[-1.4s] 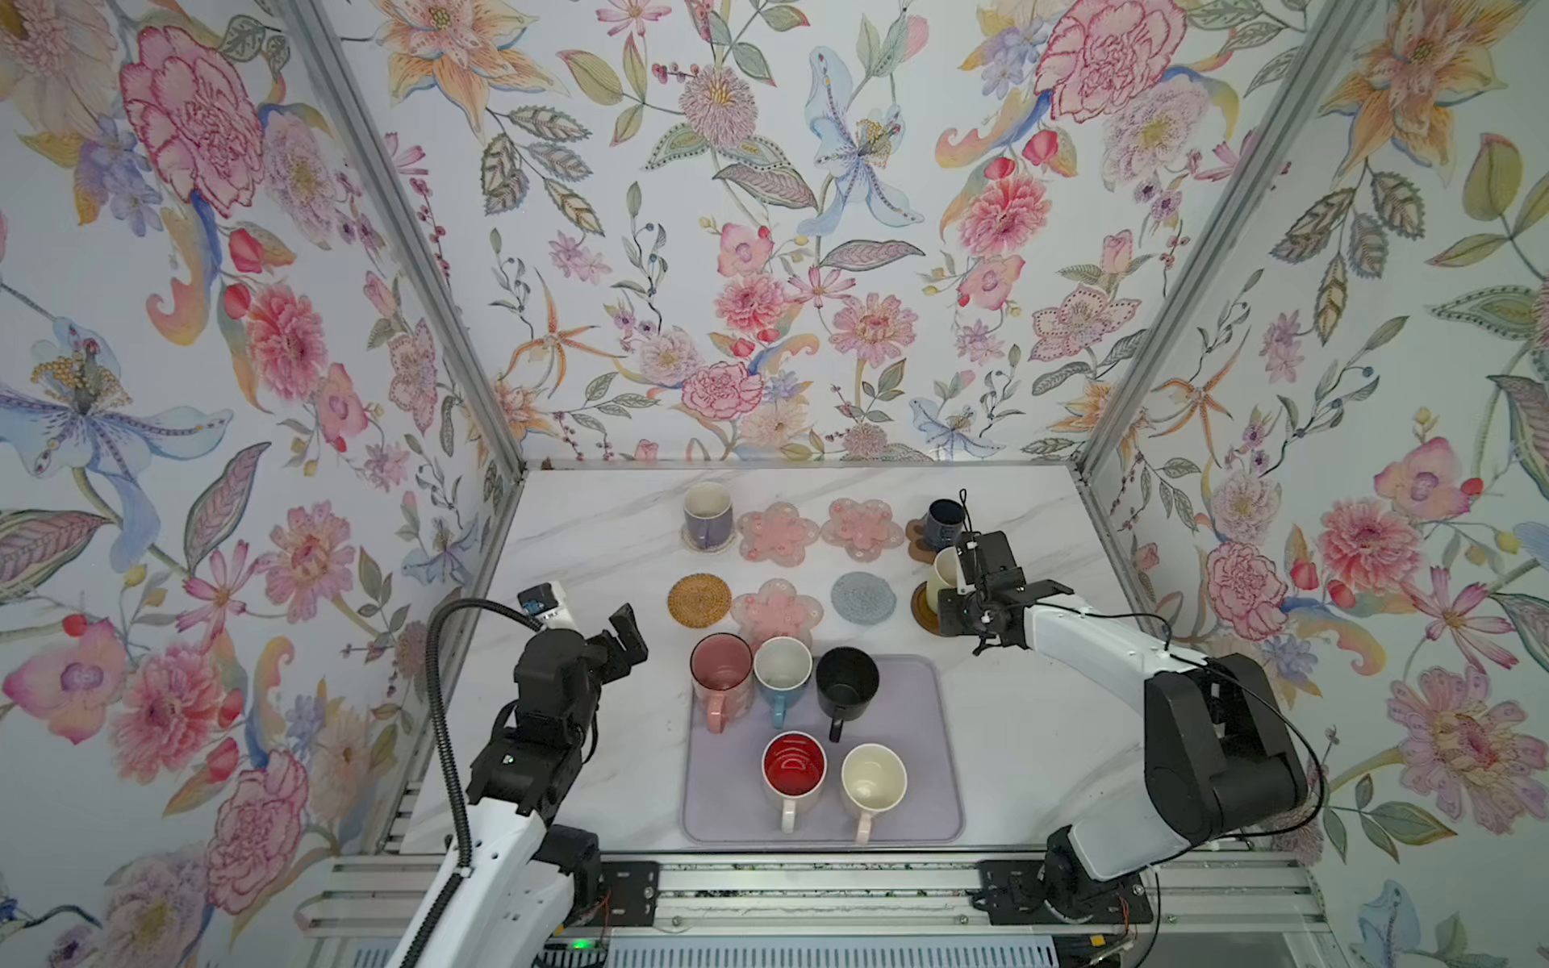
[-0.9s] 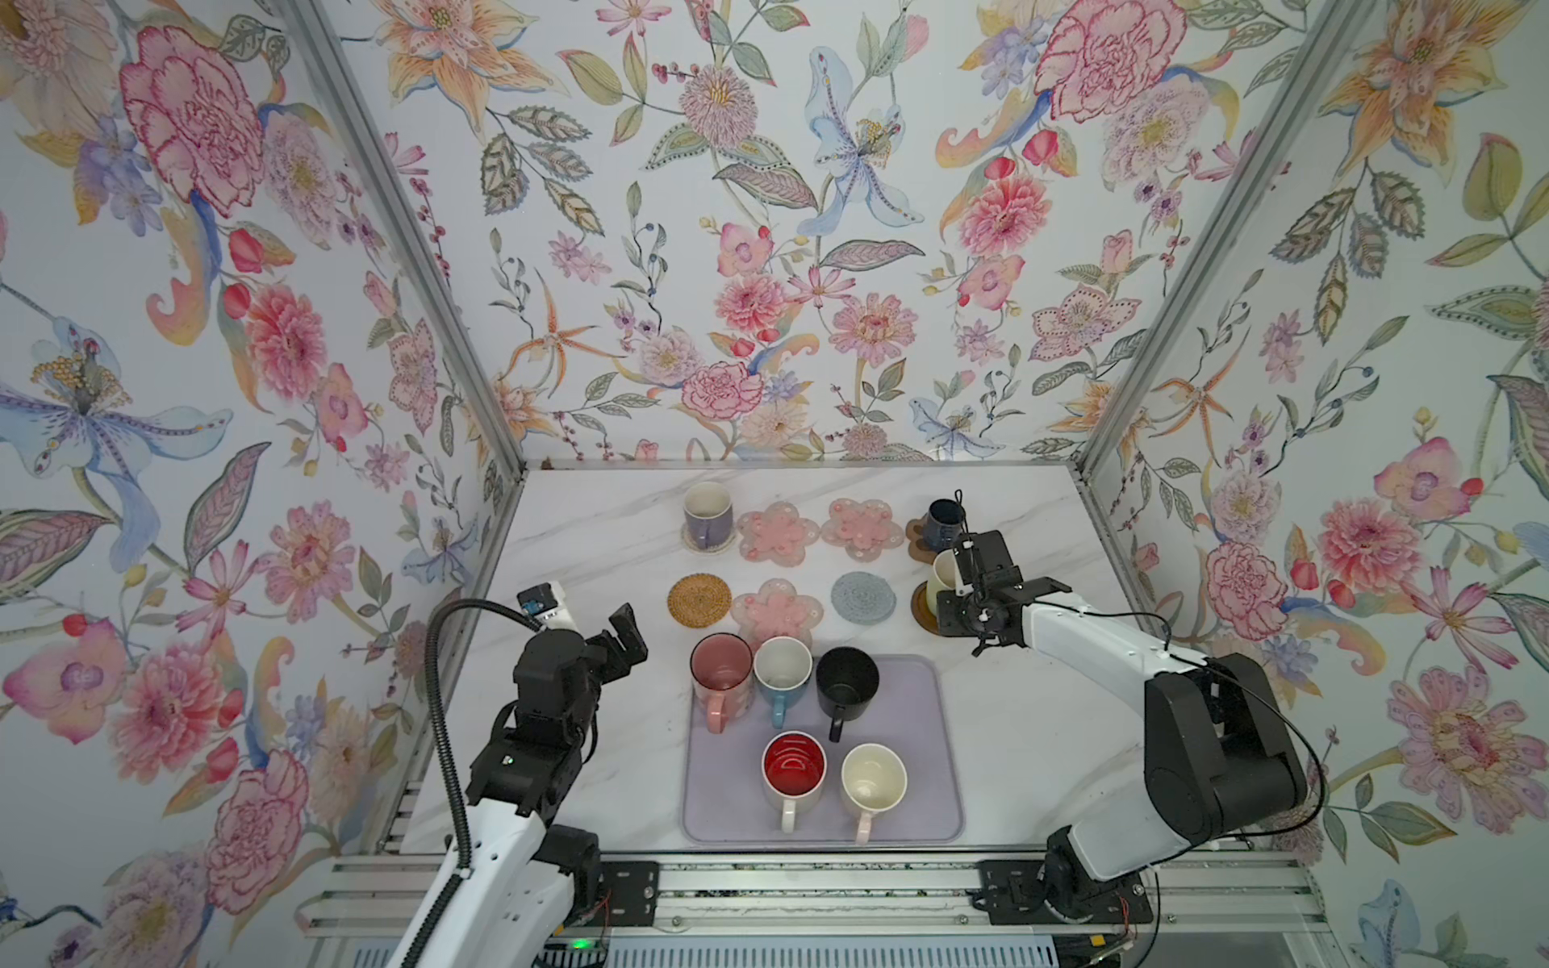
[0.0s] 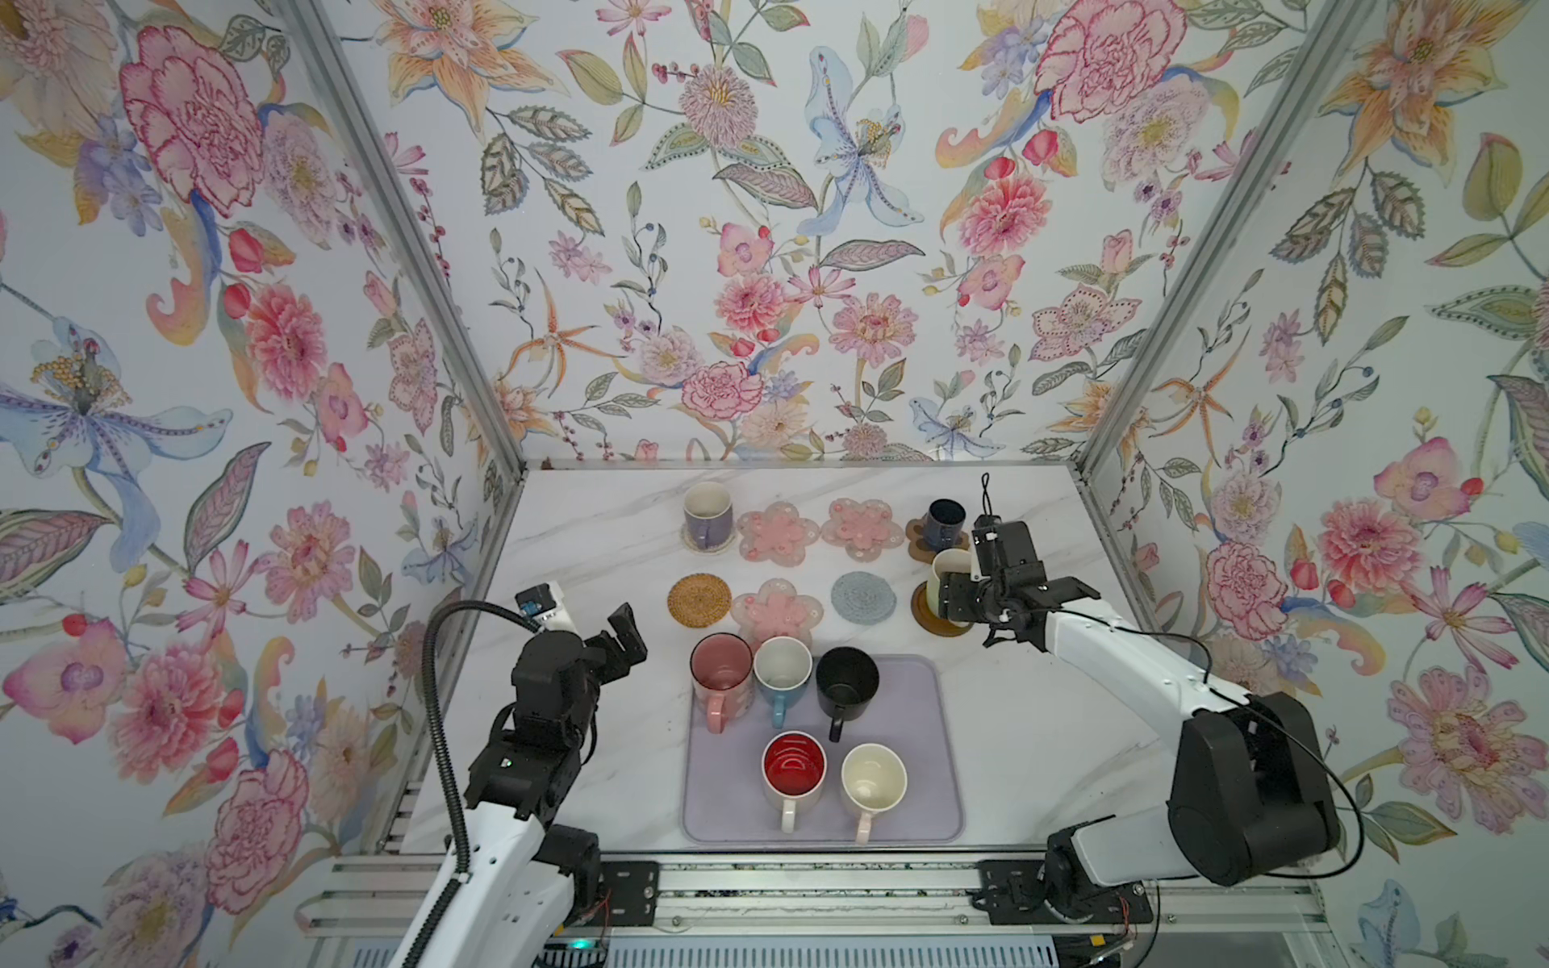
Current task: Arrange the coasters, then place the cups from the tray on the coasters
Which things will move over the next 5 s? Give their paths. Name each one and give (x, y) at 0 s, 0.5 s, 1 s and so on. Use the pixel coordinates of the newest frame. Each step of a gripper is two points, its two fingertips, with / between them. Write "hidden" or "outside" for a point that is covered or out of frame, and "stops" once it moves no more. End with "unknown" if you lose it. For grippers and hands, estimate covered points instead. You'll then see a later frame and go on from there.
pink mug: (721, 673) (721, 673) (721, 673) (721, 673) (721, 673) (721, 672) (721, 671) (713, 666) (687, 645) (684, 607) (695, 577)
left gripper: (624, 607)/(644, 653) (662, 627)/(673, 675) (699, 647)/(702, 696) (723, 665)/(722, 714) (729, 681)/(728, 726) (732, 696)/(733, 734) (724, 704)/(730, 724) (710, 705)/(720, 715) (685, 685)/(696, 693) (680, 641)/(692, 647) (691, 606)/(703, 611)

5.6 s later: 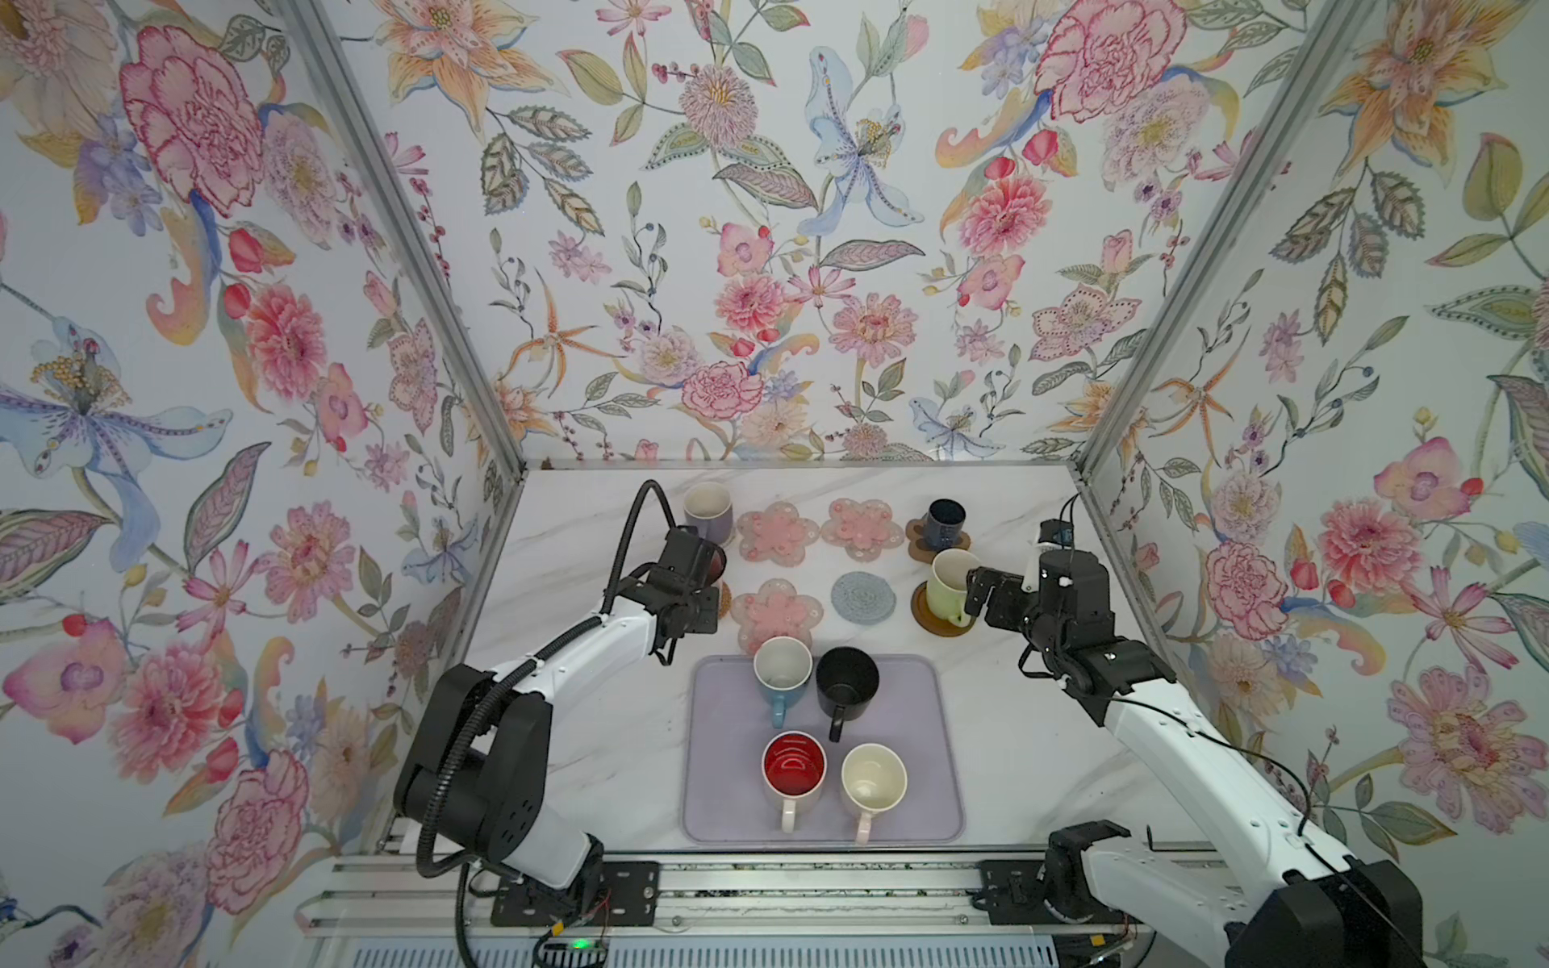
left gripper: (697, 598)/(709, 603) (700, 593)/(712, 598) (700, 593)/(712, 598) (698, 591)/(713, 598) (702, 571)/(719, 601) (675, 605)/(690, 654) (665, 617)/(679, 666) (664, 615)/(676, 667) stops
right gripper: (966, 610)/(973, 569) (968, 610)/(975, 569) (968, 610)/(975, 569) (968, 610)/(975, 569) (968, 610)/(975, 569) (967, 613)/(973, 572) (954, 642)/(957, 597) (917, 716)/(912, 666) (883, 786)/(876, 733) (867, 842)/(859, 794) (862, 841)/(863, 803)

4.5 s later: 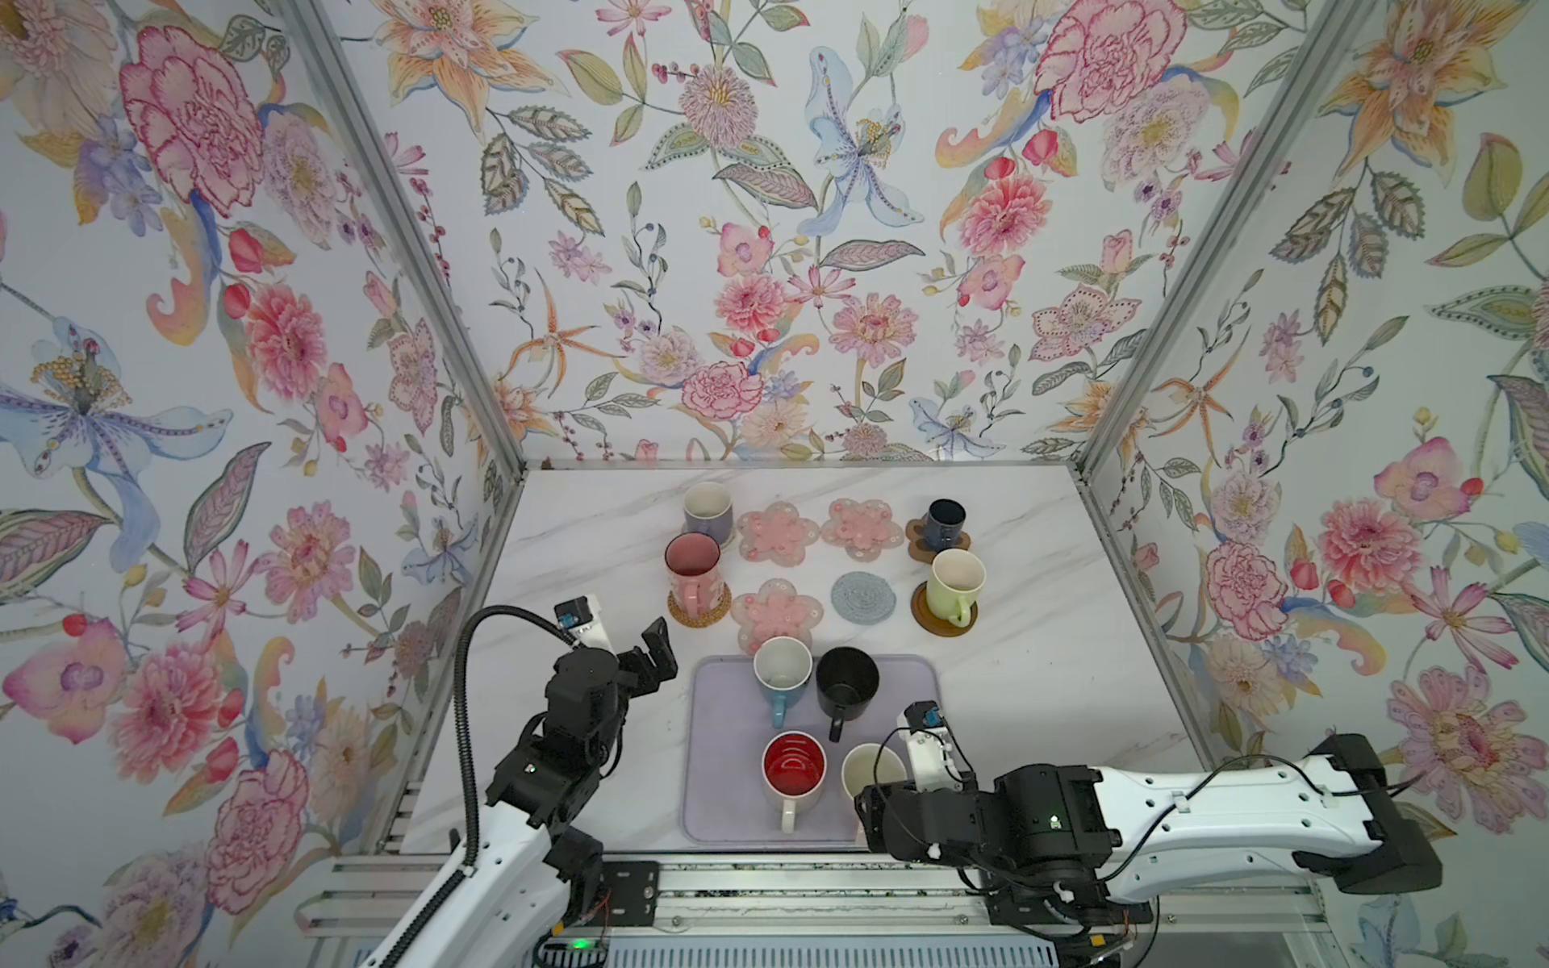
cream mug: (871, 784) (871, 784) (871, 784) (876, 779) (876, 777) (905, 765) (939, 646) (898, 560) (876, 511) (868, 498) (868, 497)
left gripper: (661, 620)/(673, 675) (660, 623)/(673, 678) (658, 627)/(673, 680) (658, 627)/(673, 680) (658, 627)/(673, 680) (658, 627)/(673, 680) (654, 629)/(668, 685) (650, 638)/(665, 694) (646, 643)/(661, 698) stops
right gripper: (867, 842)/(859, 794) (862, 841)/(863, 803) (857, 840)/(867, 813) (862, 828)/(874, 823) (862, 825)/(874, 820) (893, 813)/(905, 808) (934, 702)/(946, 697) (894, 600)/(907, 595) (875, 541)/(887, 536) (868, 523)/(880, 518) (868, 519)/(880, 514)

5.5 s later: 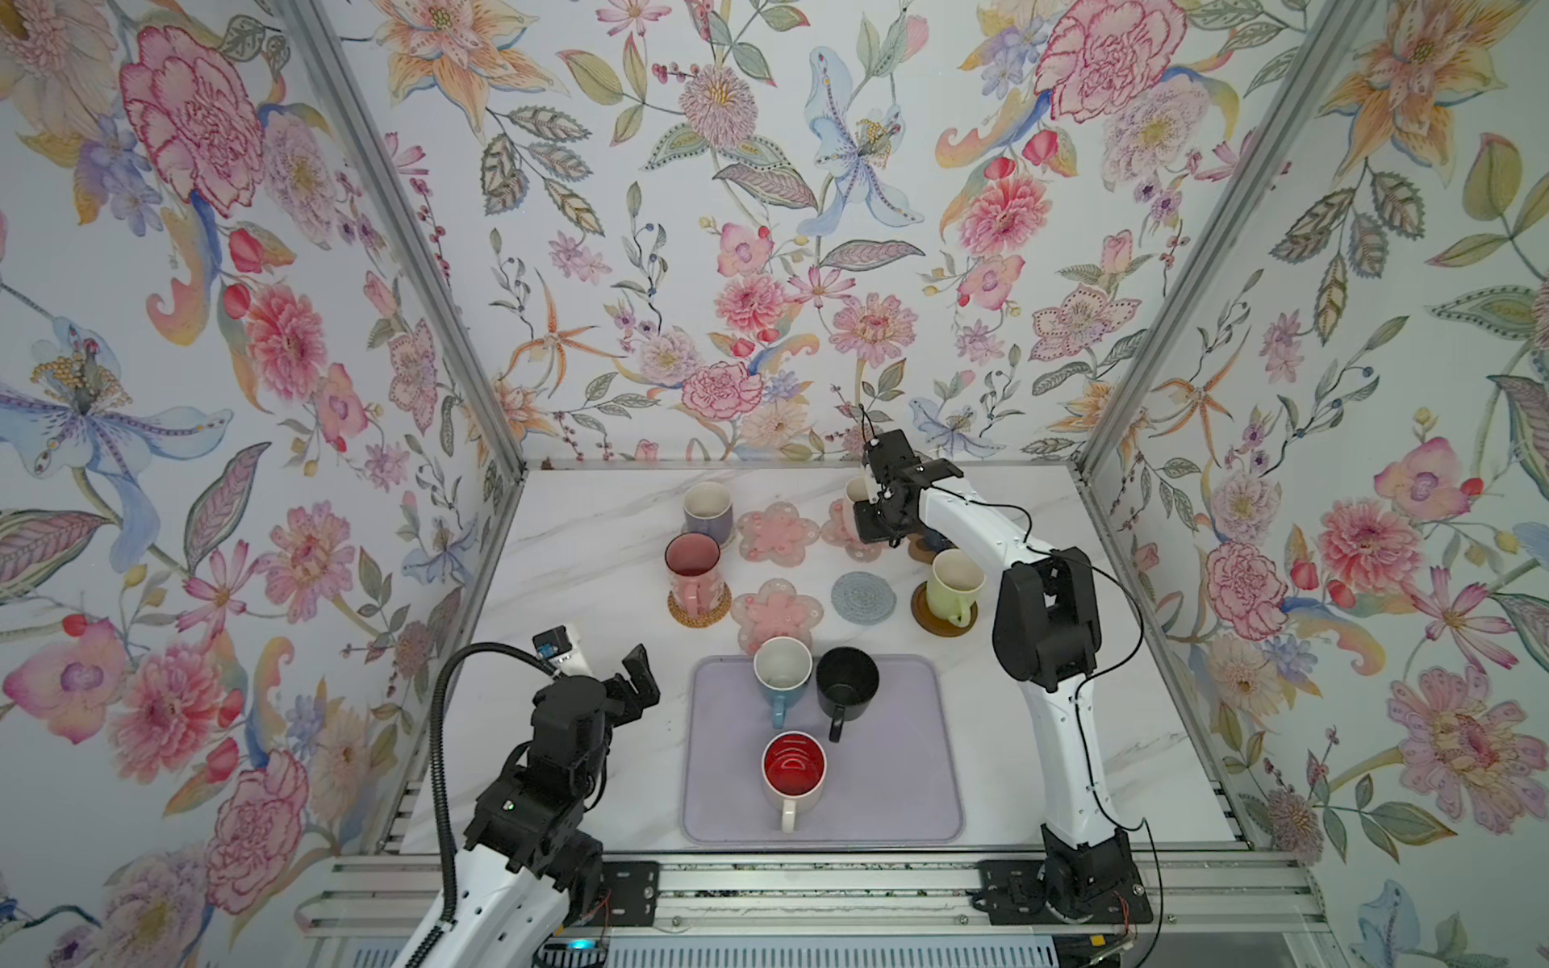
left gripper: (639, 646)/(656, 699) (639, 646)/(656, 699) (639, 646)/(658, 699) (639, 646)/(658, 699) (636, 646)/(656, 700) (635, 647)/(654, 702) (644, 651)/(660, 704) (684, 667)/(688, 721) (761, 728)/(756, 784) (791, 778)/(783, 828) (798, 807)/(796, 844)
right gripper: (867, 525)/(879, 520) (869, 523)/(881, 518) (867, 525)/(879, 520) (863, 525)/(879, 520) (856, 523)/(878, 506) (883, 521)/(884, 479) (916, 586)/(915, 543) (920, 578)/(923, 537) stops

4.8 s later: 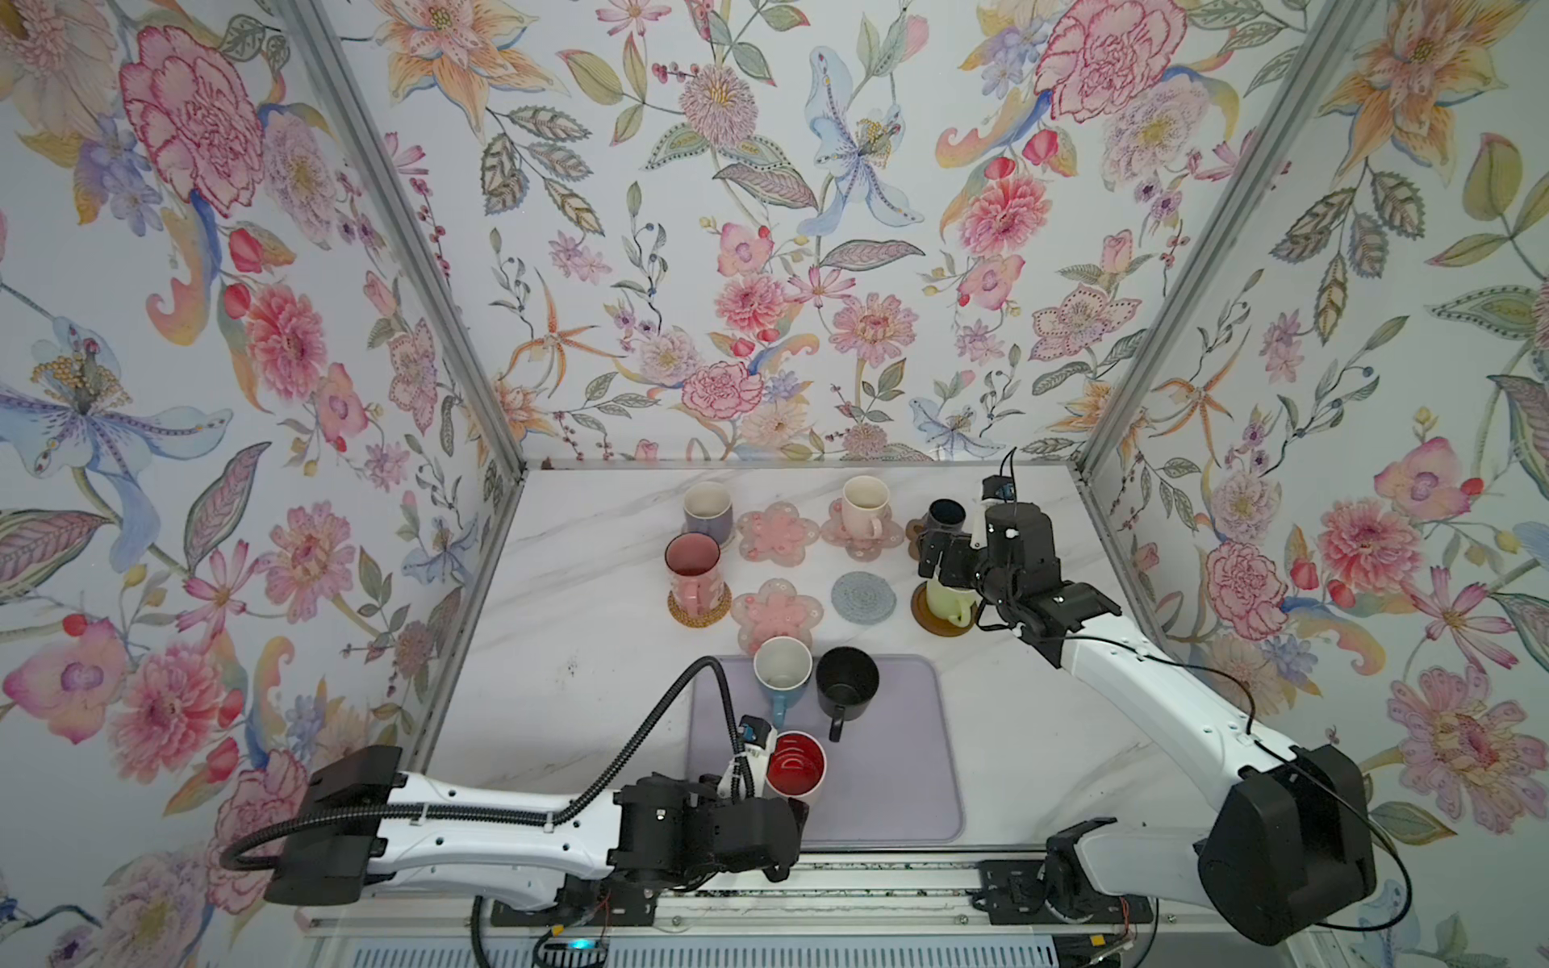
white mug with red interior: (794, 772) (794, 772) (794, 772) (789, 766) (772, 750) (736, 721) (726, 655) (746, 569) (784, 521) (793, 505) (791, 506)
left gripper: (801, 803)/(791, 849) (794, 811)/(801, 837) (787, 816)/(796, 823) (784, 811)/(793, 818) (768, 799)/(778, 806) (733, 776)/(744, 782) (723, 708)/(735, 713) (740, 611)/(752, 616) (774, 553)/(786, 558) (785, 531)/(797, 536) (785, 529)/(797, 534)

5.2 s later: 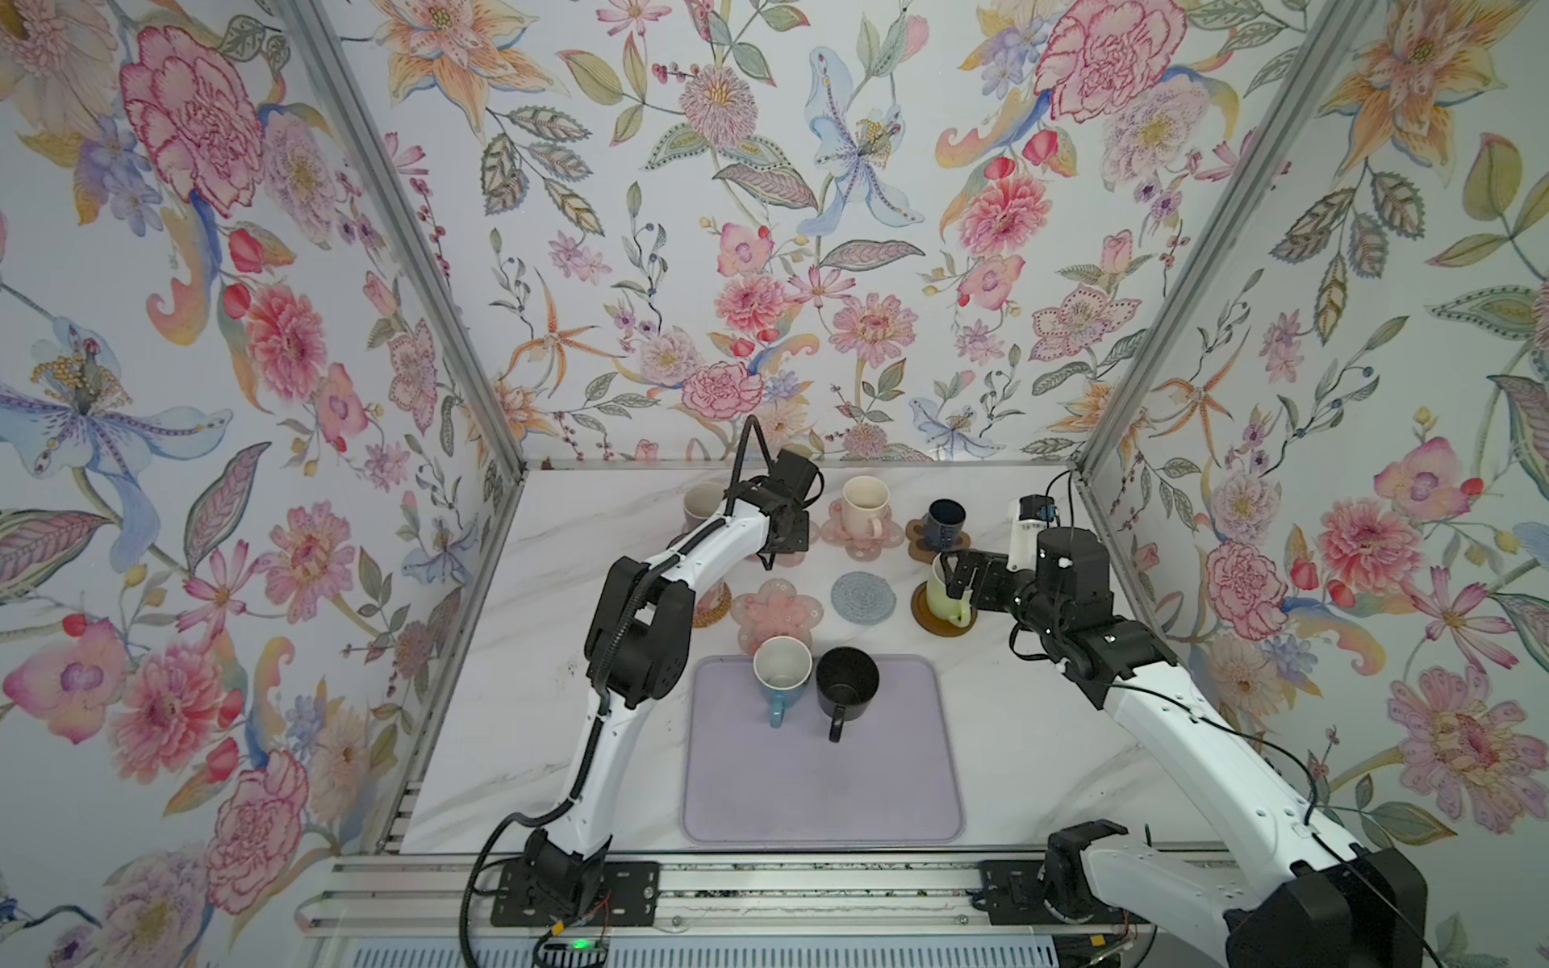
left gripper: (784, 530)/(796, 535) (784, 530)/(796, 535) (782, 535)/(794, 540) (782, 535)/(794, 540) (782, 535)/(794, 540) (780, 535)/(794, 540) (778, 532)/(799, 540) (758, 544)/(782, 562) (709, 578)/(728, 618) (670, 605)/(684, 662) (666, 605)/(682, 663)
right gripper: (946, 595)/(949, 552) (946, 595)/(949, 552) (946, 595)/(951, 552) (949, 595)/(951, 552) (949, 595)/(951, 552) (947, 595)/(951, 552) (946, 595)/(951, 552) (943, 595)/(947, 552) (936, 595)/(937, 553) (925, 601)/(924, 559) (891, 636)/(888, 593)

